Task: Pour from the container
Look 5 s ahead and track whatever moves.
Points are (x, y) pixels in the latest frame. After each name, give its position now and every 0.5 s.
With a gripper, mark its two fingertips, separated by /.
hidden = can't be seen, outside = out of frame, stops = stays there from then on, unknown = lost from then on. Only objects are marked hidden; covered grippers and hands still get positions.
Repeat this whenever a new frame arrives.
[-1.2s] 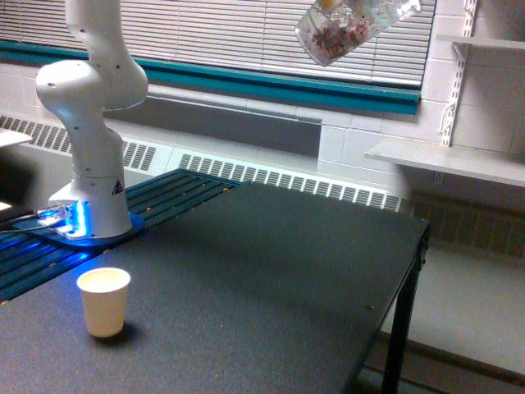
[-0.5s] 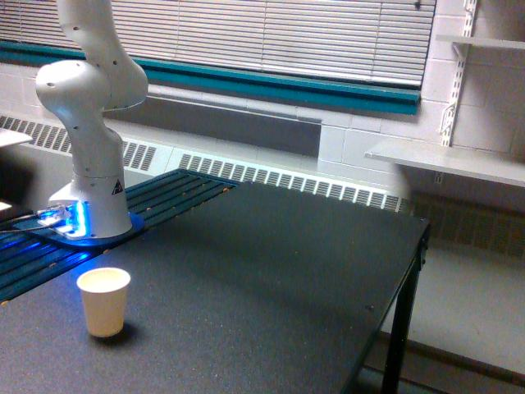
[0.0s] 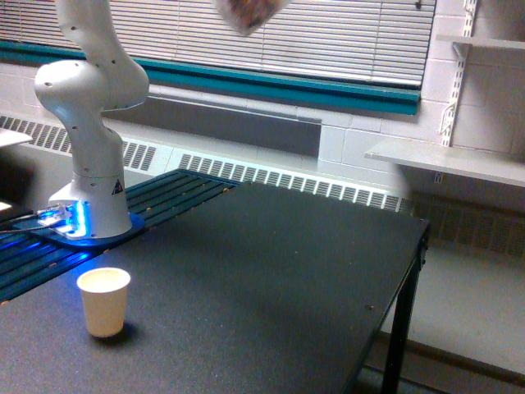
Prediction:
clear plastic container: (258, 0) (217, 24) (171, 53) (143, 96) (116, 127) (88, 155) (73, 174) (68, 186) (61, 196) (50, 200) (44, 203)
wrapped candies: (249, 10) (199, 43) (151, 78) (121, 121) (94, 149) (67, 171) (53, 187) (47, 196) (40, 205) (33, 208) (34, 212)
gripper: outside (208, 29)/(212, 32) (156, 65)/(161, 68) (135, 106)/(140, 109) (102, 144)/(106, 145) (73, 165)/(76, 167) (73, 181)/(77, 183) (71, 193)/(74, 194) (55, 200)/(57, 201) (45, 203)/(47, 204) (41, 203)/(42, 205)

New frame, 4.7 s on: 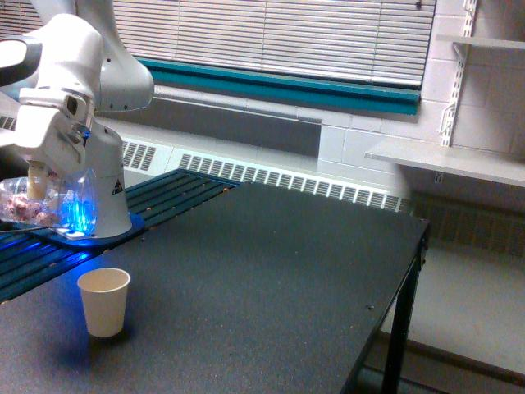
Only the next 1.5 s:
clear plastic container: (46, 201) (43, 204) (57, 204) (67, 200)
white paper cup: (104, 301) (104, 301) (125, 301) (145, 314)
wrapped candies: (30, 209) (38, 213) (49, 210) (53, 207)
gripper: (44, 203)/(45, 204) (40, 204)/(41, 205) (55, 203)/(56, 204) (66, 201)/(67, 202)

